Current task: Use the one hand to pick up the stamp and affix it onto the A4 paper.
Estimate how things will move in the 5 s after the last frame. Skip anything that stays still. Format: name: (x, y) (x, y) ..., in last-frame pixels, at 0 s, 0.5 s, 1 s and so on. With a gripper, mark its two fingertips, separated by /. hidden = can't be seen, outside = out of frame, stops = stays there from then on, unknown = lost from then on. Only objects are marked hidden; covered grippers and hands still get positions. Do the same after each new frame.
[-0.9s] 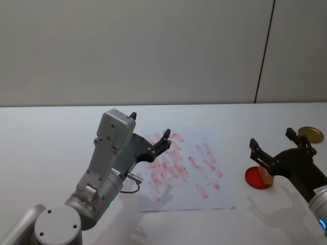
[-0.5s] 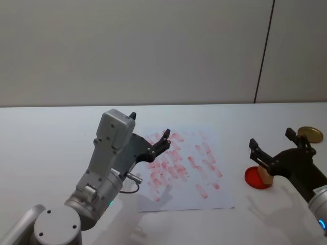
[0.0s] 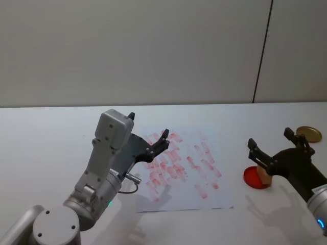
wooden stamp: (266, 173) (266, 173) (266, 173) (266, 173) (266, 173) (266, 173) (267, 172) (269, 170) (270, 169) (270, 155) (259, 126)
robot's right gripper: (251, 144)/(285, 133) (251, 144)/(285, 133) (259, 142)/(294, 134) (261, 152)/(295, 147) (254, 163)/(287, 158) (255, 166)/(278, 163) (262, 168)/(270, 167) (265, 170)/(272, 169) (266, 170)/(274, 170) (267, 152)/(275, 150) (254, 123)/(262, 122)

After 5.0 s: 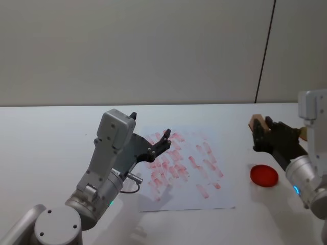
wooden stamp: (259, 126) (235, 138) (224, 155) (214, 171) (215, 169) (216, 166) (218, 156) (231, 122) (257, 116) (268, 140) (266, 158)
robot's right gripper: (254, 123)/(262, 122) (229, 136)/(237, 134) (214, 157)/(221, 155) (209, 168)/(215, 165) (209, 172)/(215, 170) (209, 175)/(216, 173) (212, 159)/(219, 156) (227, 117)/(234, 115) (252, 115)/(260, 114) (263, 143)/(271, 142) (260, 159)/(268, 158)

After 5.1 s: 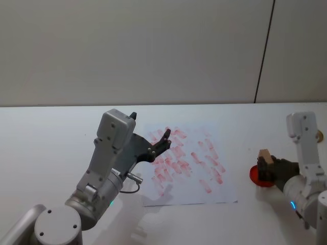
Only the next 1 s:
wooden stamp: (266, 161) (266, 168) (266, 168)
robot's right gripper: (259, 161)/(267, 160) (251, 159)/(272, 156) (252, 143)/(286, 137)

